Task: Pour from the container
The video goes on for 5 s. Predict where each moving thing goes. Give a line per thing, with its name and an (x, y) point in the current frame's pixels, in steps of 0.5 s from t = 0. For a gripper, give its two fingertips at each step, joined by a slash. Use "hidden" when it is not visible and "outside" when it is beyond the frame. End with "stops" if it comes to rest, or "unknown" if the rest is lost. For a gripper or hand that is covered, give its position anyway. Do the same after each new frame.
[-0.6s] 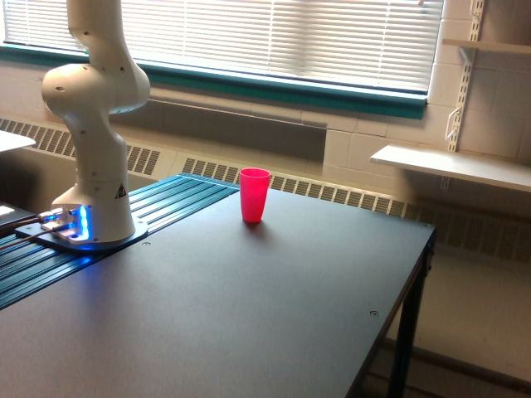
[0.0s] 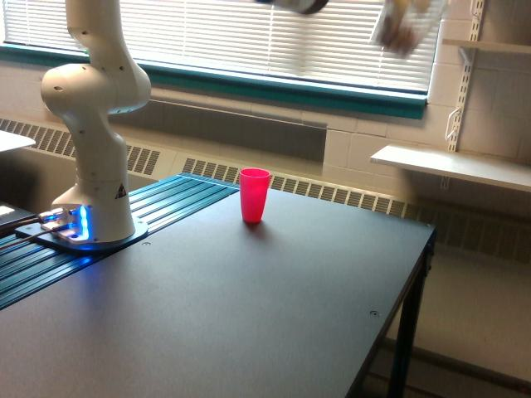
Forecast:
clear plastic cup: (409, 18) (356, 62) (310, 95) (287, 93) (258, 99) (238, 108) (231, 120) (229, 131) (227, 140) (229, 147) (238, 146)
small wrapped candies: (397, 40) (341, 79) (292, 109) (270, 103) (244, 107) (226, 115) (219, 125) (218, 133) (216, 142) (218, 148) (227, 147)
gripper: (415, 12)/(417, 12) (352, 79)/(354, 78) (310, 101)/(311, 100) (289, 94)/(289, 93) (259, 103)/(260, 102) (239, 111)/(239, 110) (233, 121)/(234, 120) (232, 131)/(232, 130) (228, 141)/(229, 140) (231, 149)/(231, 147) (240, 148)/(241, 146)

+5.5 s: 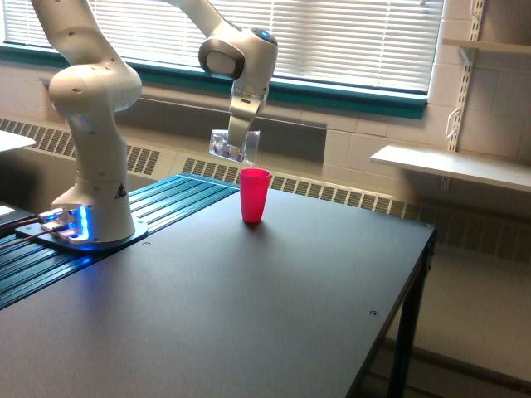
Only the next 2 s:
small wrapped candies: (223, 147) (234, 153) hidden hidden hidden
gripper: (237, 147)/(238, 146) (235, 146)/(235, 145) (229, 147)/(229, 146) stops

